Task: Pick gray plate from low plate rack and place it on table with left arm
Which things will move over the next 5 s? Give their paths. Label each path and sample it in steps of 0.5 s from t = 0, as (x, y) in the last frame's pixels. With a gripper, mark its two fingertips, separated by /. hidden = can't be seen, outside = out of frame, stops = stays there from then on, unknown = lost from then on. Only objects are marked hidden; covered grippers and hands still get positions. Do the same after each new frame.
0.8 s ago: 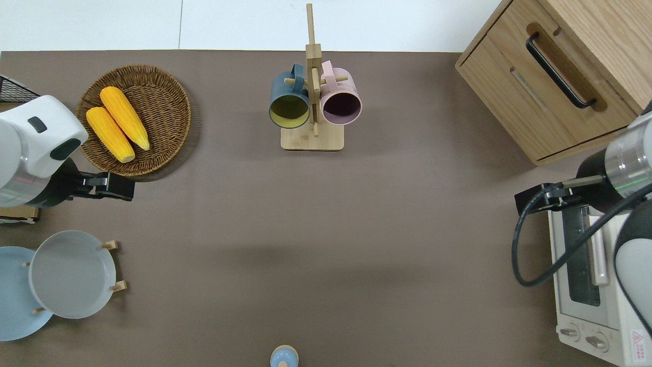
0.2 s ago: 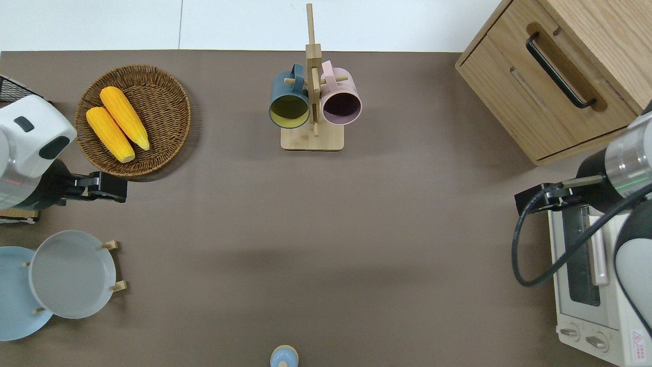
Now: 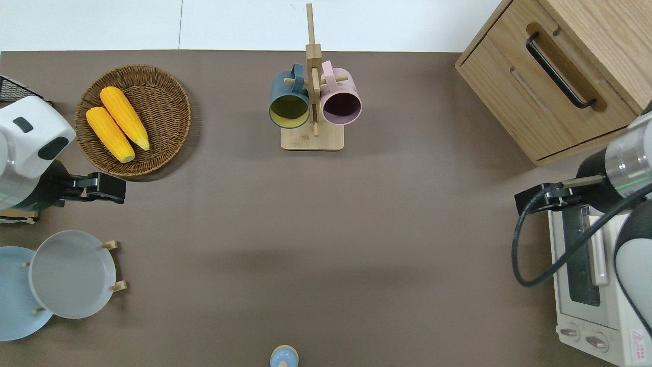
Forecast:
gray plate: (72, 274) (72, 274) (72, 274) (72, 274) (73, 274) (72, 273) (52, 274) (19, 274) (27, 272) (82, 267) (126, 256)
left gripper: (125, 185)/(123, 201) (86, 204)/(84, 217) (36, 252)/(34, 266) (64, 259)/(63, 274) (69, 265)/(68, 280) (60, 265)/(59, 281) (35, 266)/(35, 282) (5, 266)/(7, 284) outside (63, 270)/(64, 280) (110, 256)/(111, 266)

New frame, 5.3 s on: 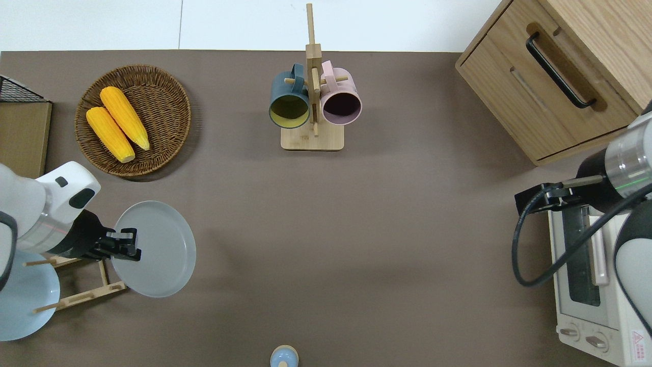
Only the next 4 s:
gray plate: (153, 249) (182, 245) (195, 243) stops
left gripper: (139, 246)/(140, 256) (171, 236)/(171, 249) (186, 233)/(184, 247) (191, 231)/(189, 244) (196, 230)/(196, 243) (197, 224)/(195, 240) (171, 209)/(169, 225) (136, 191)/(136, 206) (114, 181)/(115, 196)

